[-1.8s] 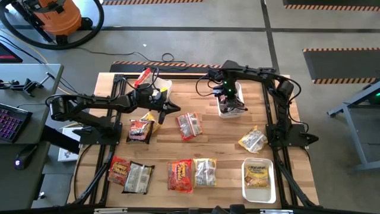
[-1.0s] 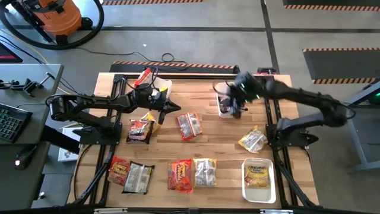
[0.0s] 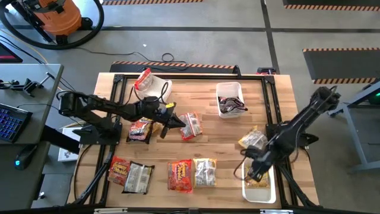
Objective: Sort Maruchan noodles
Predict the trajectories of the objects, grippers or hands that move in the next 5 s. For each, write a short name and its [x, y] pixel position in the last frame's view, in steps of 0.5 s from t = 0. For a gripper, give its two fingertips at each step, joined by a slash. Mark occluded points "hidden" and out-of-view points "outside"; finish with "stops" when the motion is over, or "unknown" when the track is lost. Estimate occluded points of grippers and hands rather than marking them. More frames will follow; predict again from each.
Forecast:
white plastic tub: [258, 181] [258, 181] [256, 179] [255, 179] [253, 178] [251, 174] [252, 177] [250, 177] [248, 177] [242, 185] [239, 186]
yellow noodle packet: [256, 177] [256, 177] [255, 174] [252, 174] [250, 173] [249, 171] [248, 171] [248, 176] [247, 185] [240, 196] [237, 197]
robot's left gripper: [186, 126]/[186, 126] [187, 129]/[186, 129] [187, 130]/[187, 131] [187, 130]/[187, 130] [187, 129]/[187, 129] [187, 129]/[187, 129] [188, 128]/[188, 128] [189, 128]/[189, 129] [190, 128]/[190, 128] [191, 129]/[190, 129] [198, 159]/[198, 159]
robot's right gripper: [253, 172]/[254, 171] [250, 173]/[254, 168] [244, 169]/[244, 168] [246, 171]/[246, 170] [242, 170]/[244, 160] [239, 172]/[238, 163] [239, 170]/[239, 169] [244, 176]/[244, 176] [247, 187]/[247, 187] [239, 198]/[239, 198] [232, 194]/[232, 194]

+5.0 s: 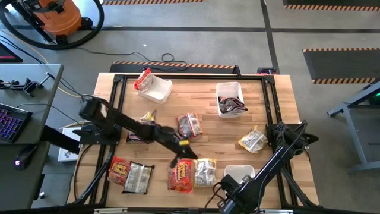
white plastic tub: [239, 186] [237, 185] [235, 184] [234, 184] [234, 184] [232, 183] [231, 184] [231, 185] [233, 186] [236, 186] [238, 187]
yellow noodle packet: [237, 197] [235, 197] [232, 196] [230, 196] [230, 196] [229, 196] [227, 196] [227, 198] [230, 198] [233, 199] [235, 201]
robot's left gripper: [198, 159]/[198, 159] [218, 174]/[216, 177] [225, 181]/[225, 183] [219, 189]/[216, 192] [223, 188]/[220, 192] [222, 189]/[222, 189] [221, 193]/[221, 193] [221, 193]/[221, 193] [217, 180]/[215, 182] [210, 198]/[210, 198] [211, 205]/[211, 205]
robot's right gripper: [232, 194]/[232, 194] [229, 192]/[229, 192] [226, 190]/[226, 190] [224, 190]/[224, 190] [223, 188]/[223, 188] [222, 188]/[222, 188] [232, 198]/[235, 186] [229, 201]/[229, 190] [232, 202]/[232, 202] [239, 193]/[239, 193] [237, 203]/[237, 203]

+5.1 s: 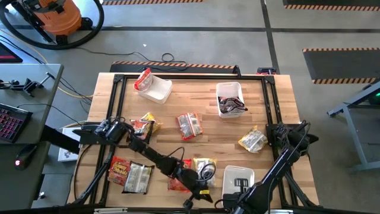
white plastic tub: [237, 188] [235, 189] [234, 190] [236, 189] [237, 188] [239, 187] [240, 186] [241, 181] stops
yellow noodle packet: [235, 202] [232, 203] [230, 204] [230, 203] [230, 203] [233, 202] [235, 201] [238, 195] stops
robot's left gripper: [212, 204]/[212, 204] [209, 213]/[209, 213] outside [218, 208]/[218, 208] [220, 207]/[220, 207] [220, 206]/[220, 206] [207, 197]/[207, 197] [201, 183]/[201, 184] [195, 161]/[193, 167] [198, 165]/[194, 169] [200, 169]/[199, 170]
robot's right gripper: [237, 204]/[237, 203] outside/[233, 207] [230, 213]/[232, 205] outside/[227, 213] [230, 213]/[230, 211] outside outside [251, 206]/[251, 206] [255, 207]/[255, 207] [253, 207]/[253, 207] [252, 209]/[252, 209]

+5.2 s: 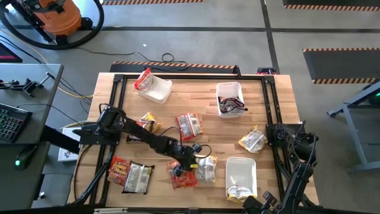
yellow and silver noodle packet: [205, 169] [205, 162] [205, 160] [204, 160] [200, 161] [191, 165] [189, 169] [188, 170] [187, 171] [193, 174] [223, 186]
robot's left gripper: [198, 165]/[198, 165] [196, 155]/[195, 156] [198, 150]/[194, 156] [198, 158]/[198, 158] [189, 162]/[189, 162] [181, 169]/[181, 169] [184, 171]/[184, 171] [186, 169]/[186, 169] [186, 169]/[186, 169] [181, 154]/[179, 158] [174, 145]/[172, 148]
robot's right gripper: [251, 210]/[251, 210] [246, 207]/[246, 207] [233, 202]/[233, 202] [214, 186]/[214, 186] [203, 175]/[203, 174] [198, 180]/[201, 174] [191, 174]/[195, 165] [186, 173]/[193, 161] [186, 171]/[187, 167] [195, 172]/[196, 168] [230, 193]/[229, 188]

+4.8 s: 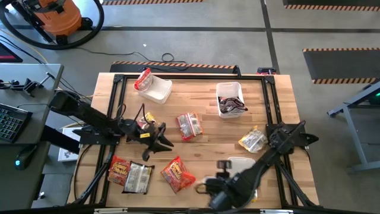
yellow and silver noodle packet: [213, 184] [239, 190] [239, 184] [240, 180] [241, 185] stops
robot's left gripper: [174, 147]/[172, 150] [174, 145]/[173, 147] [174, 145]/[173, 148] [173, 147]/[172, 150] [173, 147]/[172, 149] [173, 146]/[172, 149] [173, 146]/[172, 149] [173, 146]/[172, 149] [174, 134]/[173, 137] [165, 150]/[163, 154] [174, 160]/[172, 167]
robot's right gripper: [217, 184]/[217, 180] [231, 192]/[232, 188] [229, 187]/[229, 183] [241, 179]/[241, 175] [243, 182]/[243, 178] [244, 184]/[245, 178] [243, 193]/[243, 184] [239, 188]/[240, 179] [207, 170]/[207, 170] [191, 168]/[191, 167] [190, 170]/[190, 162]

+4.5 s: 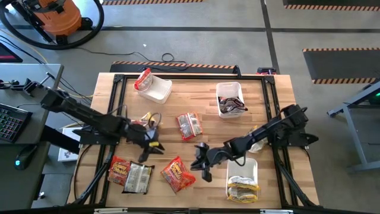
red noodle packet: [178, 175] [178, 179] [178, 182] [178, 186] [178, 185] [179, 184] [180, 180] [182, 172] [183, 164] [182, 159] [178, 156]
robot's left gripper: [165, 150]/[163, 154] [174, 160]/[172, 167] [179, 168]/[176, 176] [179, 177]/[178, 177] [179, 170]/[179, 170] [172, 180]/[169, 184] [178, 176]/[178, 177] [179, 154]/[179, 154] [177, 159]/[177, 159] [174, 167]/[173, 168] [176, 170]/[174, 177]
robot's right gripper: [191, 168]/[191, 167] [190, 170]/[190, 162] [189, 168]/[190, 160] [189, 166]/[190, 158] [191, 170]/[193, 162] [192, 168]/[194, 159] [191, 165]/[193, 156] [191, 166]/[193, 158] [193, 171]/[198, 168] [187, 170]/[191, 165] [182, 160]/[185, 156]

